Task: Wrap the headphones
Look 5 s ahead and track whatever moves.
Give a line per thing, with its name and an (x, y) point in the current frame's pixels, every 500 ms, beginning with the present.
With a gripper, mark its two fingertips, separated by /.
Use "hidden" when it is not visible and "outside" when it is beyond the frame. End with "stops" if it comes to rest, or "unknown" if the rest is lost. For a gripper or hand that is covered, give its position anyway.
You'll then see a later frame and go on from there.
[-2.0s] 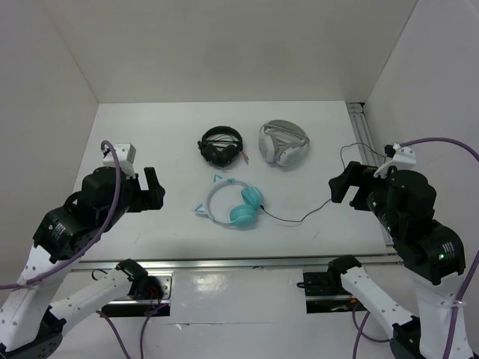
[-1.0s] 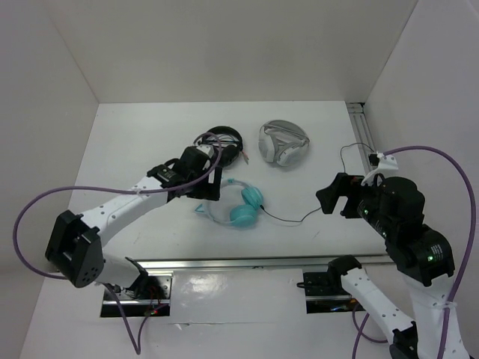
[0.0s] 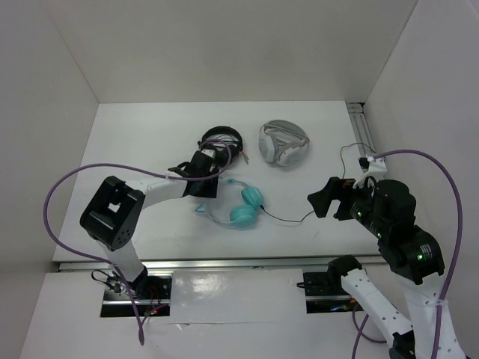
teal cat-ear headphones: (231, 203) (238, 197) (237, 197) (220, 181) (199, 166) (191, 161) (175, 159) (194, 186) (231, 226) (233, 229) (223, 228)
robot's left gripper: (198, 192)/(214, 194) (211, 196)/(212, 196) (220, 216)/(221, 216) (188, 179)/(191, 179) (161, 161)/(164, 162) (154, 158)/(157, 158) (135, 155)/(138, 155) (159, 175)/(162, 175) (208, 200)/(210, 202) (214, 202)/(216, 203) (206, 197)/(208, 199)
robot's right gripper: (309, 195)/(335, 194) (312, 192)/(338, 191) (311, 196)/(335, 191) (282, 202)/(296, 185) (262, 195)/(271, 180) (254, 195)/(257, 191) (259, 191)/(259, 191) (260, 170)/(260, 170) (258, 189)/(258, 189) (253, 195)/(253, 195) (246, 198)/(246, 198)

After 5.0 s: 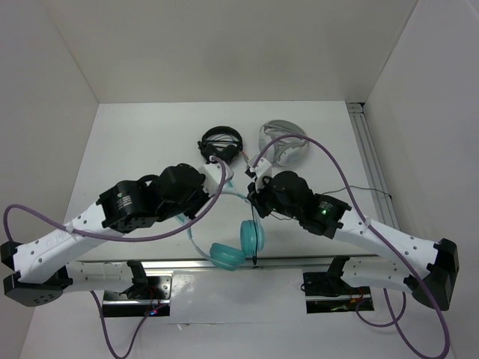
teal cat-ear headphones: (223, 228) (226, 235) (232, 215) (224, 174) (211, 154) (202, 156) (210, 178) (222, 209) (224, 218) (219, 217) (215, 210)
robot's left gripper: (206, 197)/(208, 199) (209, 202)/(210, 204) (208, 188)/(210, 190) (197, 161)/(199, 161) (173, 152)/(176, 151) (164, 160)/(166, 159) (171, 170)/(173, 170) (190, 198)/(193, 199) (191, 204)/(193, 205) (188, 199)/(191, 200) (186, 189)/(188, 190)
robot's right gripper: (246, 198)/(246, 198) (232, 208)/(242, 195) (225, 200)/(233, 191) (221, 211)/(221, 211) (200, 242)/(200, 242) (210, 230)/(210, 230) (225, 223)/(225, 223) (248, 205)/(249, 204) (260, 172)/(261, 172) (238, 182)/(238, 182) (214, 198)/(219, 193)

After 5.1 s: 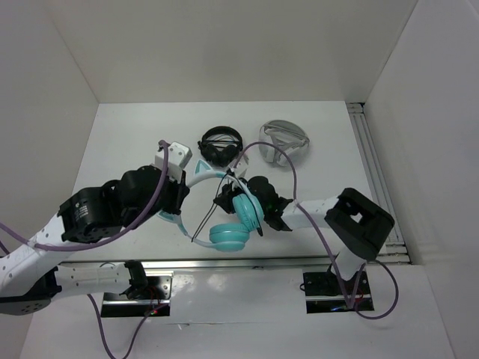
teal cat-ear headphones: (215, 209) (217, 198) (213, 194) (202, 180) (189, 158) (195, 175) (214, 202) (219, 224) (223, 236) stops
robot's left gripper: (186, 188)/(189, 189) (184, 181)/(186, 182) (177, 179)/(179, 179) (166, 178)/(169, 178) (151, 161)/(154, 161) (161, 171)/(163, 171) (184, 185)/(186, 186) (203, 209)/(205, 210) (208, 214)/(210, 215) (203, 214)/(205, 215) (203, 208)/(205, 210)
robot's right gripper: (213, 200)/(218, 196) (210, 205)/(210, 205) (208, 207)/(209, 206) (211, 215)/(211, 215) (193, 251)/(193, 251) (212, 245)/(212, 245) (224, 242)/(224, 242) (240, 221)/(240, 221) (248, 207)/(250, 205) (251, 201)/(256, 195) (248, 199)/(257, 190)

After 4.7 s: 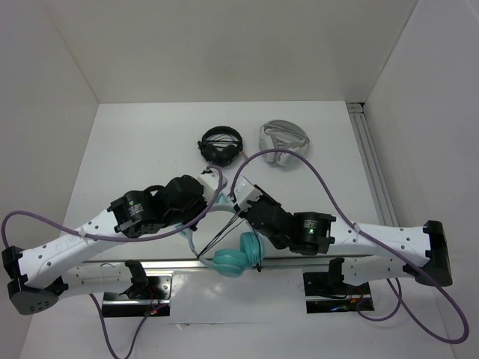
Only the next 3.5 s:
teal cat-ear headphones: (225, 237) (223, 231) (222, 225) (221, 218) (216, 203) (222, 202) stops
robot's left gripper: (203, 212)/(205, 214) (200, 205)/(202, 207) (195, 199)/(197, 201) (194, 205)/(196, 206) (185, 199)/(187, 199) (194, 198)/(198, 198) (180, 193)/(204, 191) (133, 179)/(159, 177)
robot's right gripper: (249, 200)/(257, 192) (249, 198)/(257, 189) (254, 191)/(272, 177) (276, 162)/(307, 160) (286, 166)/(317, 165) (283, 171)/(313, 169) (280, 172)/(310, 169) (321, 164)/(351, 161)

